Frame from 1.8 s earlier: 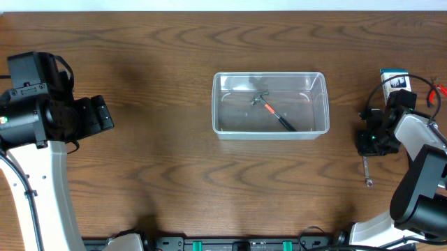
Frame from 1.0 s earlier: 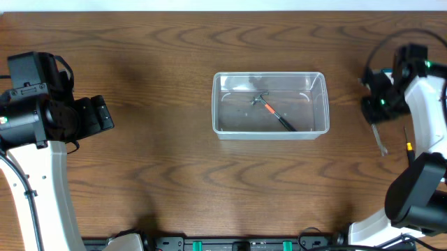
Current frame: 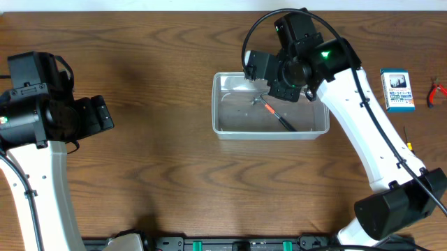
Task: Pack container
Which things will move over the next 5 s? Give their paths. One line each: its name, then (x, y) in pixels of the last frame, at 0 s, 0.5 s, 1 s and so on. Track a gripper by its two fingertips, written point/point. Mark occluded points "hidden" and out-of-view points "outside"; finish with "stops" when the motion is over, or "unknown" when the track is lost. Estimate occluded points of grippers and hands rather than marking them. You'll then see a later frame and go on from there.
silver wrench: (281, 86) (274, 94) (268, 102) (264, 116) stops
robot's right gripper: (273, 82)/(273, 80) (265, 91)/(265, 89) (258, 103)/(258, 101) (255, 107)/(256, 102) (252, 108)/(259, 78) (314, 88)/(344, 58) (366, 56)/(412, 48) (391, 76)/(430, 78) (400, 66)/(440, 65) (404, 64)/(441, 66) (405, 64)/(440, 65)

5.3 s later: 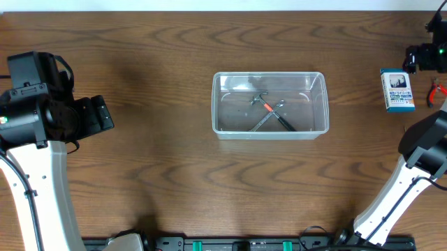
robot's right gripper: (404, 67)/(439, 69) (395, 79)/(427, 81) (393, 82)/(426, 82) (382, 88)/(412, 88) (383, 88)/(413, 87) (386, 88)/(417, 88) (386, 88)/(417, 88) (383, 92)/(412, 92) stops

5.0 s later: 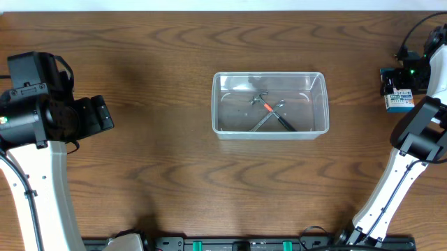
blue and white box: (397, 90) (397, 90) (397, 90) (398, 90) (399, 90) (398, 89) (395, 83) (382, 59) (352, 36) (280, 60) (246, 106)
robot's right gripper: (382, 93)/(412, 93) (382, 93)/(411, 94) (382, 94)/(411, 95) (383, 95)/(412, 96) (385, 94)/(410, 95) (385, 94)/(410, 95) (379, 89)/(400, 89) (384, 65)/(408, 61) (340, 46)/(364, 30) (280, 70)/(294, 41) (268, 94)/(276, 65)

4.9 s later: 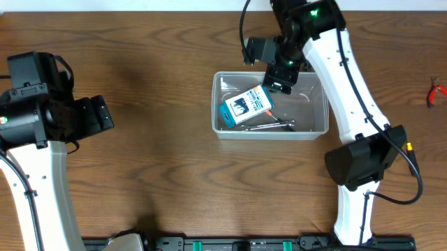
robot's right gripper: (269, 92)/(277, 63) (273, 79)/(294, 51) (350, 80)/(386, 68) (401, 94)/(442, 94) (390, 133)/(425, 131) (396, 154)/(431, 152) (412, 149)/outside (403, 154)/(436, 151) (401, 155)/(433, 152) (399, 156)/(431, 155) (397, 158)/(428, 158)

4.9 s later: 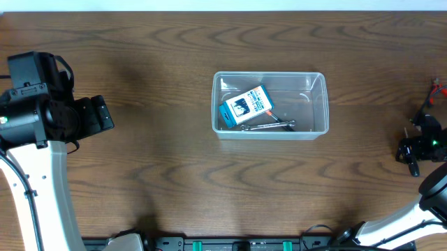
black and yellow screwdriver: (411, 152) (411, 152) (411, 152) (411, 152) (411, 152) (411, 152) (411, 152) (410, 152) (409, 151) (410, 125) (364, 71)
robot's right gripper: (397, 158)/(428, 158) (399, 158)/(431, 159) (394, 162)/(425, 163) (395, 160)/(427, 161) (394, 160)/(425, 161) (396, 160)/(423, 161) (401, 159)/(419, 160) (406, 158)/(416, 158) (407, 157)/(414, 157) (408, 133)/(413, 133) (368, 73)/(372, 71)

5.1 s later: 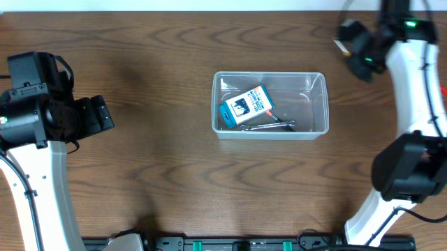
black and yellow screwdriver: (352, 59) (275, 69) (270, 95) (267, 118) (281, 111) stops
robot's right gripper: (349, 65)/(353, 62) (278, 74)/(280, 70) (273, 101)/(274, 97) (269, 110)/(274, 94) (265, 82)/(289, 56) (307, 99)/(340, 77) (353, 67)/(398, 67) (406, 93)/(440, 108) (433, 58)/outside (425, 75)/outside (422, 87)/outside

